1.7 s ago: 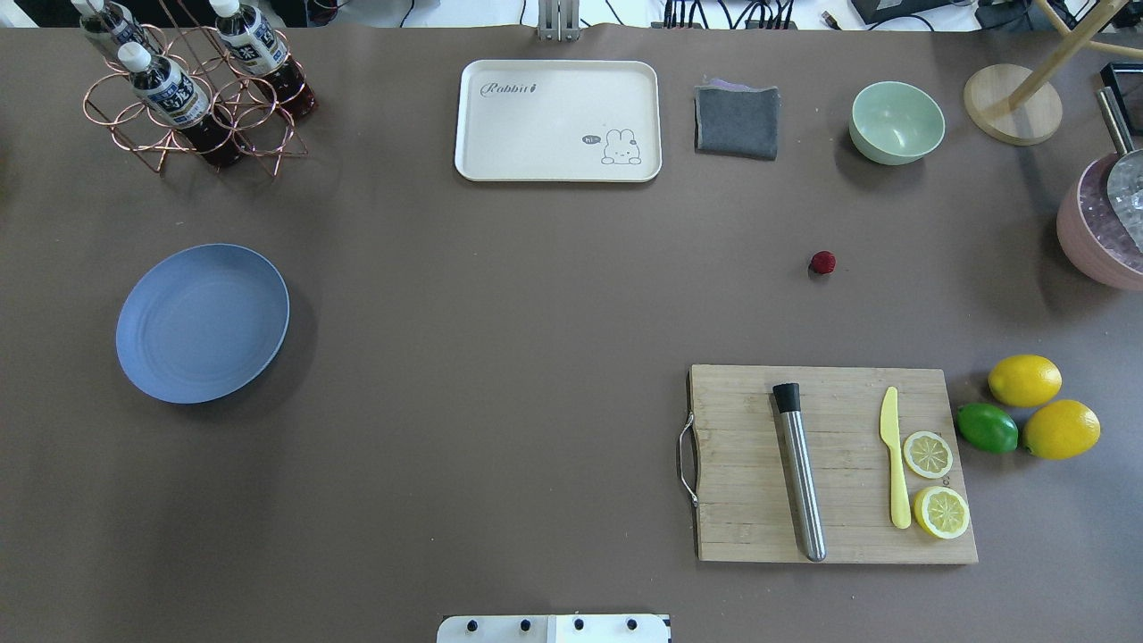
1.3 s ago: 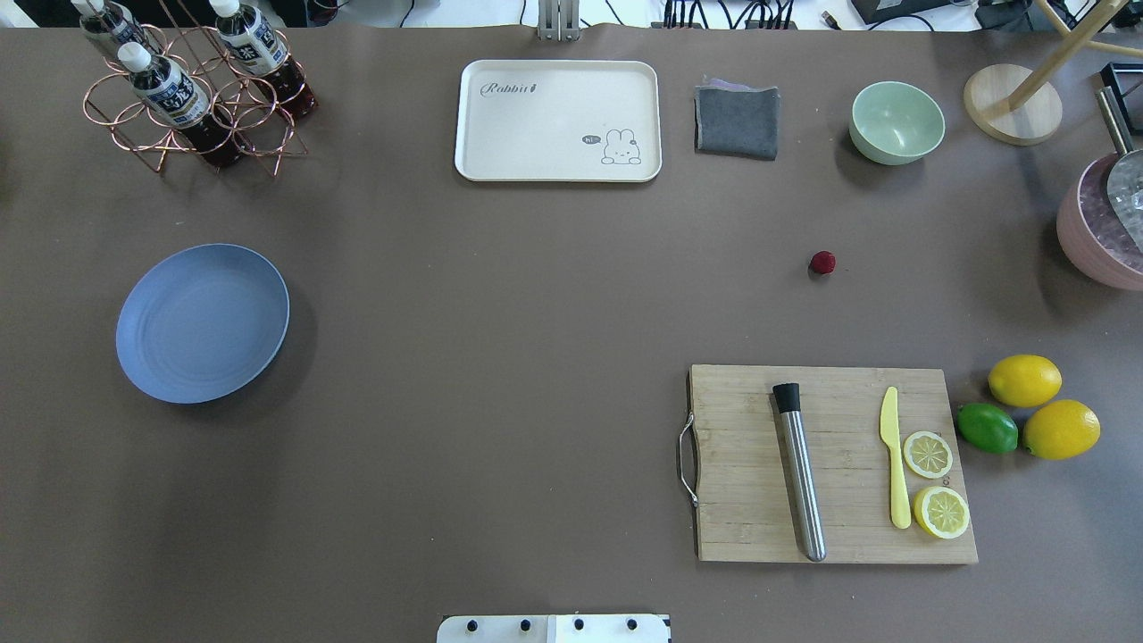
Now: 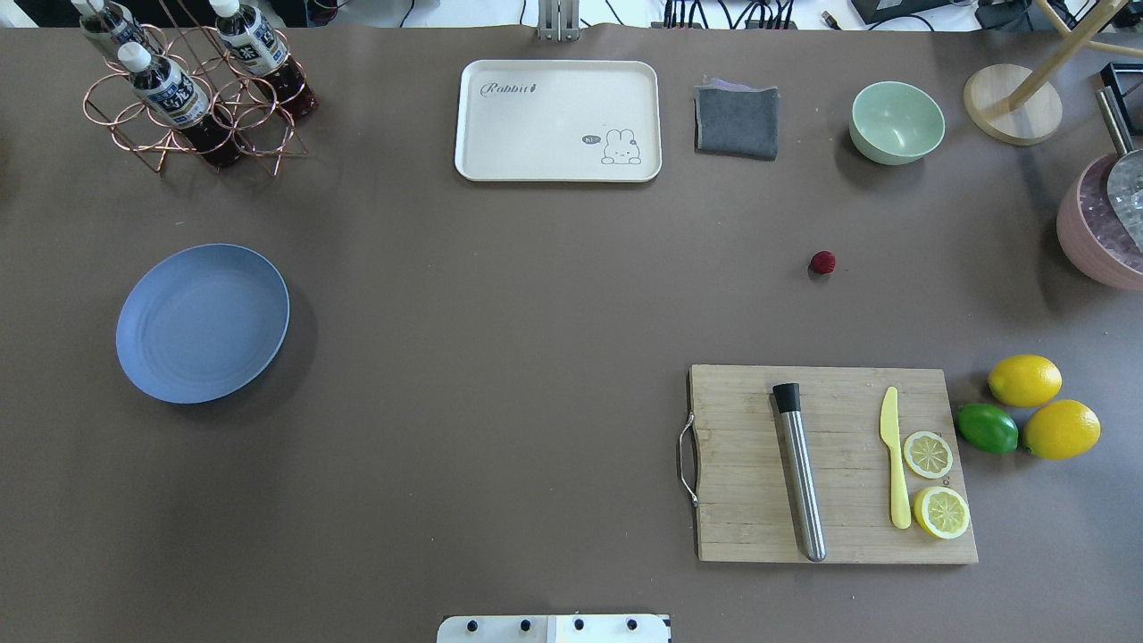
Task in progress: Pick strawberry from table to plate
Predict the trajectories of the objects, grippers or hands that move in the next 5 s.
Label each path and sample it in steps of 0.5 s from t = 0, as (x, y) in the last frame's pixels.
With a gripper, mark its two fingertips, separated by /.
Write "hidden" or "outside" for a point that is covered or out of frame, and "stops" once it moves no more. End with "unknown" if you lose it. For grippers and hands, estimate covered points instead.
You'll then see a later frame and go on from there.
blue plate: (204, 323) (204, 323) (204, 323) (204, 323) (204, 323) (204, 323) (204, 323) (210, 317) (222, 299) (249, 259) (365, 238)
robot's left gripper: outside outside outside outside/(15, 206) (46, 227)/(102, 229) (80, 256)/(133, 258) (111, 281)/(162, 284) (129, 286)/(163, 289) (160, 293)/(163, 294) (174, 244)/(176, 244) (290, 228)/(293, 228)
robot's right gripper: outside outside (1127, 190)/outside (1078, 185)/outside (1034, 189)/(1100, 187) (1019, 196)/(1085, 196) (1015, 190)/(1081, 192) stops

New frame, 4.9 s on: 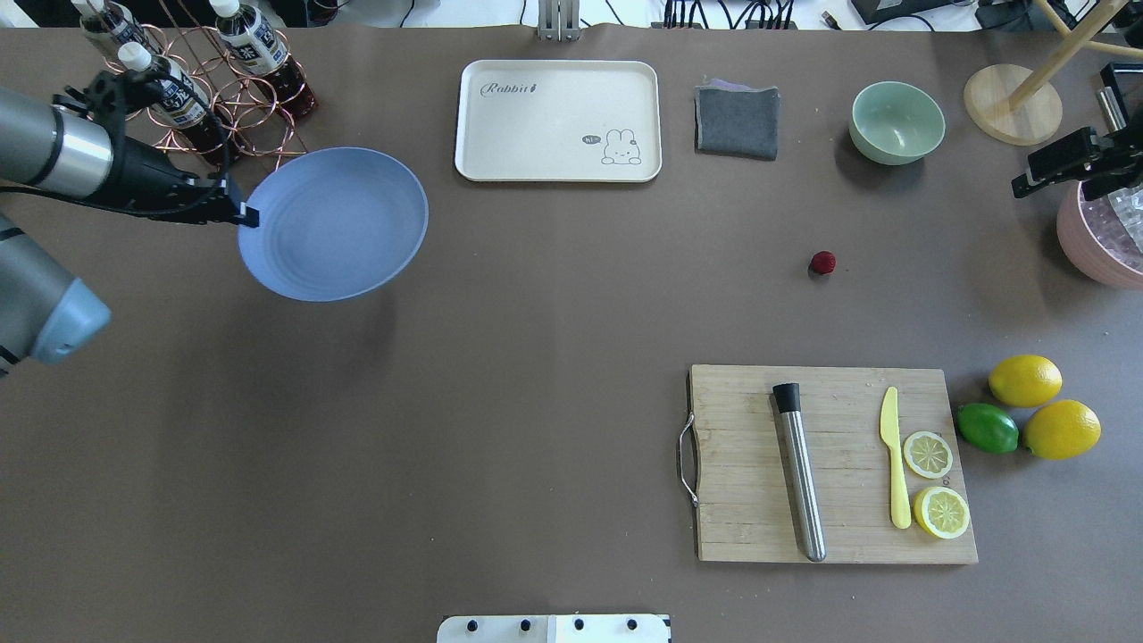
blue plate: (334, 223) (472, 289) (536, 341) (568, 373) stops
red strawberry: (822, 263) (822, 263) (822, 263) (822, 263) (822, 263) (822, 263) (824, 263) (824, 261) (799, 241) (773, 222) (731, 221)
robot's left gripper: (256, 222)/(258, 221) (391, 283)/(394, 282) (477, 359)/(480, 358) (493, 377)/(496, 377) (467, 359)/(497, 355) (442, 345)/(501, 338) (441, 340)/(500, 335) (435, 333)/(494, 328) (424, 316)/(484, 311) (367, 225)/(429, 235) (285, 150)/(348, 165)
robot's right gripper: (1015, 191)/(1081, 193) (931, 196)/(999, 199) (861, 194)/(928, 196) (827, 209)/(890, 211) (818, 223)/(880, 224) (805, 247)/(866, 246) (803, 259)/(863, 257) (815, 259)/(842, 258) (821, 232)/(842, 232) (800, 198)/(821, 199) (722, 210)/(744, 211)

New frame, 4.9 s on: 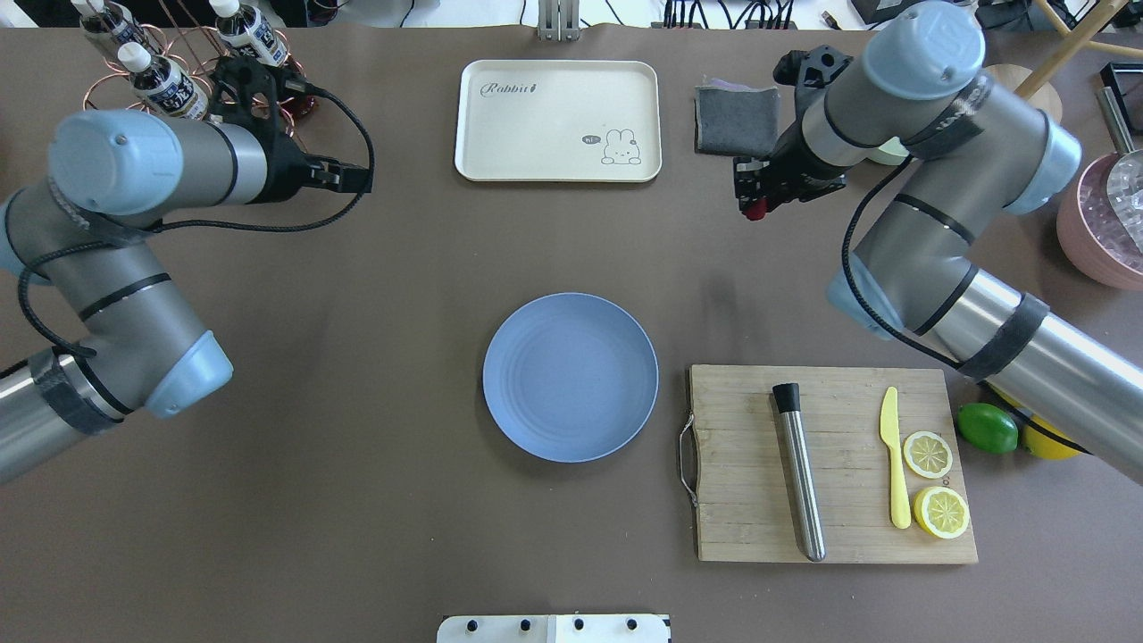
red strawberry: (754, 207) (653, 268) (585, 351) hidden hidden (568, 377) stops
robot's left gripper: (306, 161)/(369, 177) (176, 150)/(238, 170) (67, 177)/(130, 198) outside/(57, 197) outside/(34, 189) outside/(33, 189) outside/(10, 183) outside outside outside outside
robot's right gripper: (743, 204)/(765, 205) (641, 256)/(665, 257) (571, 345)/(596, 346) (562, 359)/(585, 360) (558, 368)/(582, 369) (541, 370)/(597, 370) (568, 321)/(641, 325) (789, 239)/(868, 231) (1087, 201)/outside outside outside

